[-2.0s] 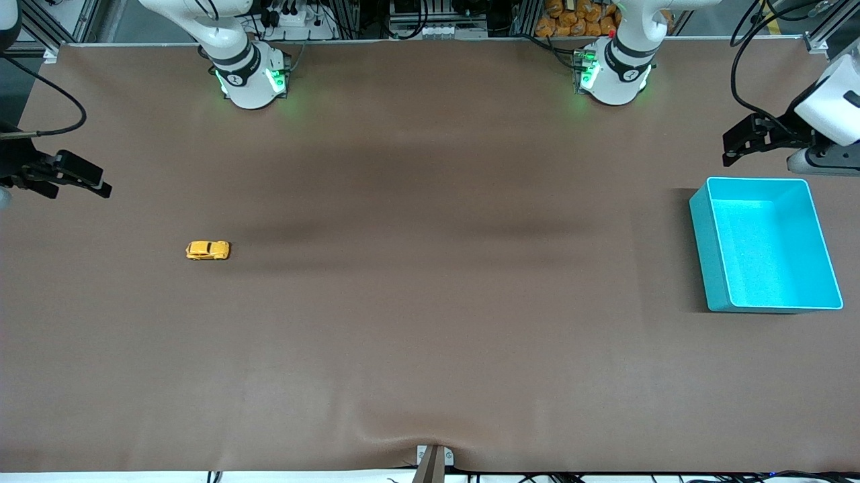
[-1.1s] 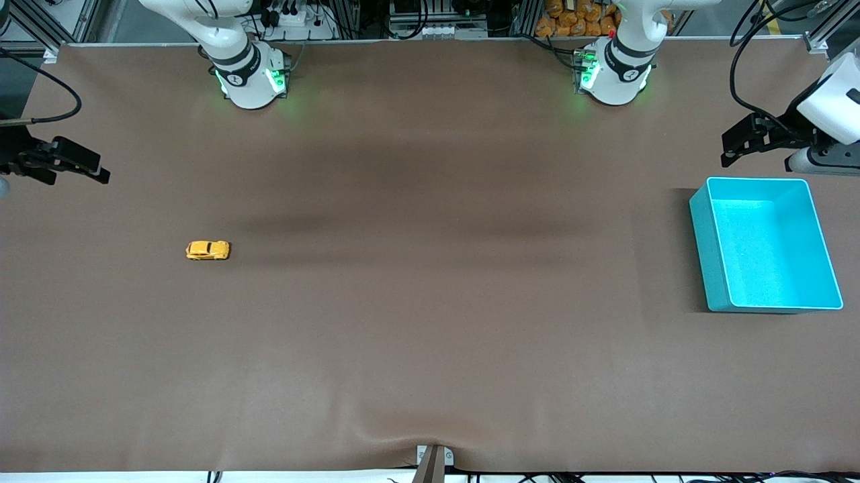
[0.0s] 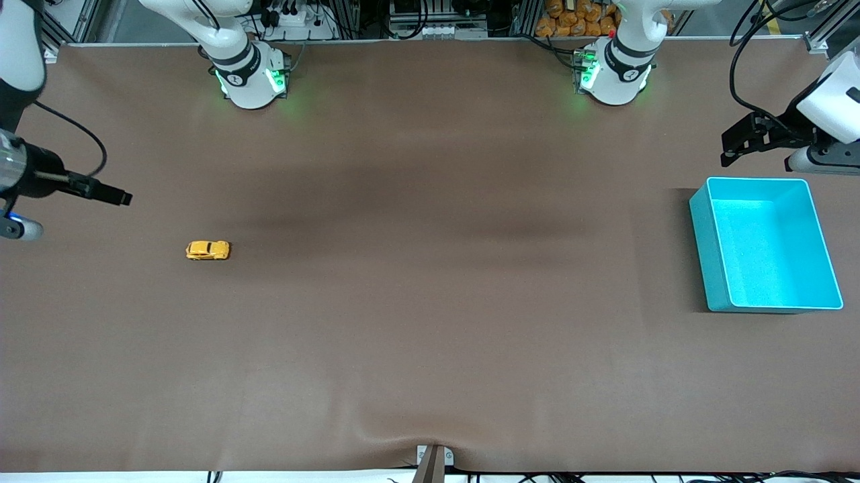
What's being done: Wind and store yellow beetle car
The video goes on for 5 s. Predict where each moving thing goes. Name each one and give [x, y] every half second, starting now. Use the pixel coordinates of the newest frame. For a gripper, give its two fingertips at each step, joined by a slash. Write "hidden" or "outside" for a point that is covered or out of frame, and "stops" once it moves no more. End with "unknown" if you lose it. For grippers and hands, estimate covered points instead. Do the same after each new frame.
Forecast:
robot's right gripper: [88, 186]/[129, 200] [129, 195]/[156, 224] [161, 204]/[171, 242] [179, 214]/[178, 252] [196, 224]/[192, 260] [199, 226]/[194, 260] [203, 232]/[198, 262] [204, 232]/[198, 262] [206, 237]/[201, 258] stops

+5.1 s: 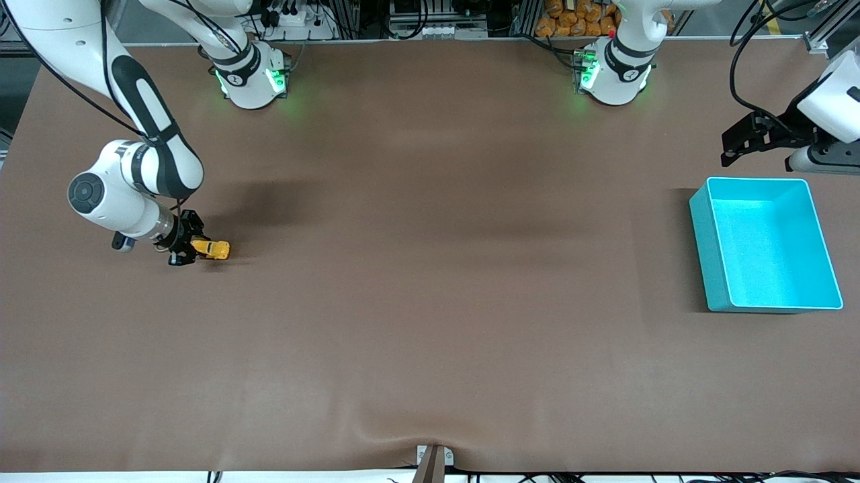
yellow beetle toy car: [208, 248] [203, 248] [193, 248] [183, 248] [168, 248] [156, 248] [149, 248] [142, 248] [146, 248] [197, 248] [367, 242]
robot's right gripper: [206, 241]/[203, 255] [201, 241]/[198, 255] [191, 241]/[188, 255] [180, 241]/[176, 254] [165, 241]/[161, 254] [151, 241]/[148, 255] [146, 241]/[143, 255] [137, 241]/[134, 255] [137, 241]/[133, 255] [111, 235]/[105, 265] [86, 231]/[79, 269]

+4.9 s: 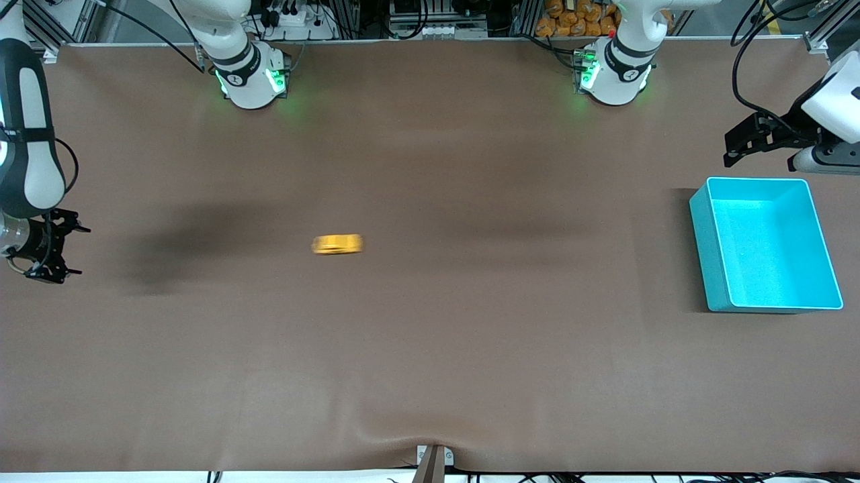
yellow beetle toy car: [337, 244] [543, 225] [652, 208] [665, 205] stops
robot's left gripper: [728, 162]/[787, 166] [728, 162]/[787, 166] [728, 162]/[787, 166] [723, 167]/[781, 171] [701, 186]/[753, 183] [660, 199]/[703, 185] [649, 193]/[680, 171] [662, 203]/[679, 173] [671, 207]/[678, 176] [682, 215]/[681, 184] [669, 220]/[669, 189]
robot's right gripper: [87, 233]/[79, 271] [71, 215]/[71, 255] [49, 206]/[60, 246] [53, 217]/[82, 247] [49, 211]/[84, 224] [50, 213]/[92, 214] [42, 184]/[93, 180] [39, 175]/[95, 170] [35, 179]/[94, 174] stops

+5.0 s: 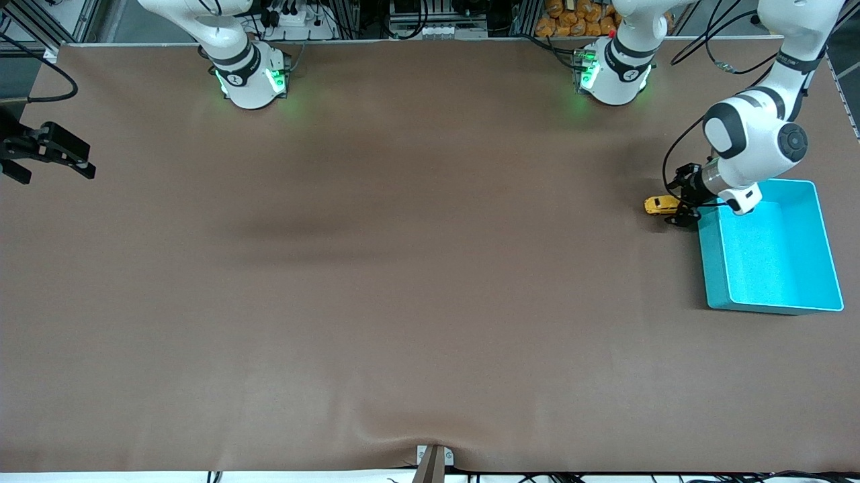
yellow beetle toy car: [665, 205] [651, 210] [638, 214] [669, 227] [707, 240] [746, 254] [766, 256] [785, 257] [767, 259] [758, 259] [755, 258]
robot's left gripper: [669, 220]/[669, 189] [659, 215]/[660, 199] [627, 220]/[632, 204] [648, 237]/[656, 221] [689, 256]/[699, 240] [727, 257]/[743, 245] [750, 251]/[770, 245] [773, 248]/[793, 248] [754, 250]/[774, 253] [743, 249]/[769, 253] [768, 255]/[814, 262]

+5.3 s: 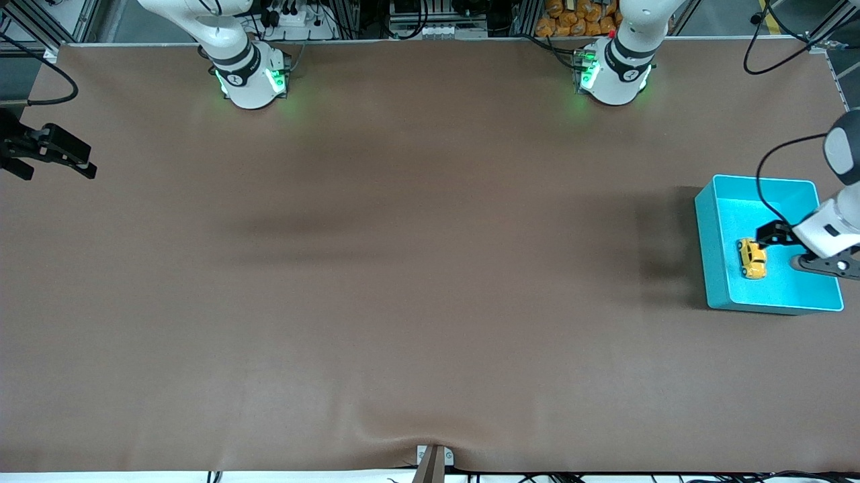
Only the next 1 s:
robot's left gripper: [761, 246]/[810, 254] [708, 222]/[761, 226] [719, 179]/[777, 180]

